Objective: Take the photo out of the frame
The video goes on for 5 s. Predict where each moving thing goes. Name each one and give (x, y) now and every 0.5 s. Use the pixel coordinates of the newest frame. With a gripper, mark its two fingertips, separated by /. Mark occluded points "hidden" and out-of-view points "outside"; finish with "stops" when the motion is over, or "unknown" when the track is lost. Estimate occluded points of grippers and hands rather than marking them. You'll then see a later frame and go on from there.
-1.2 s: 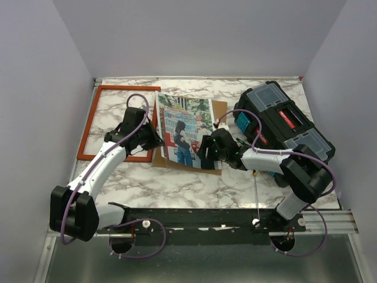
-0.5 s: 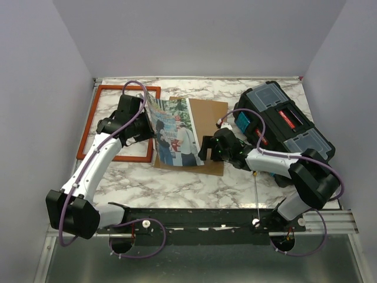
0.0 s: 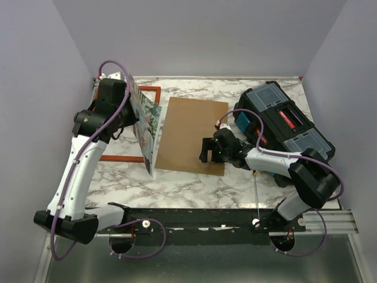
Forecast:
colour photo of two people: (146, 123) (132, 106) (164, 105) (190, 113) (191, 147) (179, 136) (186, 135) stops
robot's left gripper: (133, 117)/(133, 117) (107, 98)/(108, 97) (151, 71)/(152, 71) (170, 89)/(170, 89) (162, 142)/(162, 142) (146, 141)/(146, 140) (159, 148)/(159, 148) (157, 152)/(161, 147) (146, 145)/(161, 135) (152, 144)/(170, 137) (153, 146)/(171, 139)
robot's right gripper: (201, 157)/(217, 156) (202, 150)/(220, 149) (211, 143)/(229, 143) (215, 141)/(233, 142) (214, 148)/(232, 148) (212, 150)/(231, 150) (212, 150)/(230, 150) (209, 152)/(227, 152) (203, 152)/(221, 151) stops

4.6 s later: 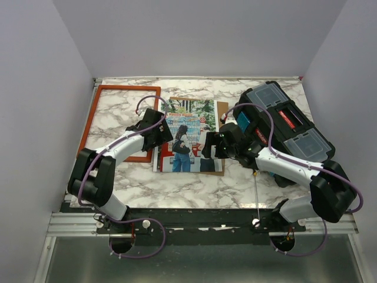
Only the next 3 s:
colour photo of two people: (188, 136) (188, 136) (188, 135) (195, 132) stops
robot's left gripper: (151, 146)/(169, 139) (153, 146)/(171, 140) (155, 144)/(173, 139) (161, 135)/(179, 130) (145, 129)/(165, 122) (118, 131)/(138, 133) (93, 140)/(114, 145)
robot's right gripper: (203, 152)/(221, 151) (203, 151)/(221, 150) (203, 150)/(221, 150) (205, 150)/(222, 150) (211, 142)/(230, 141) (240, 120)/(263, 122) (271, 114)/(293, 117)

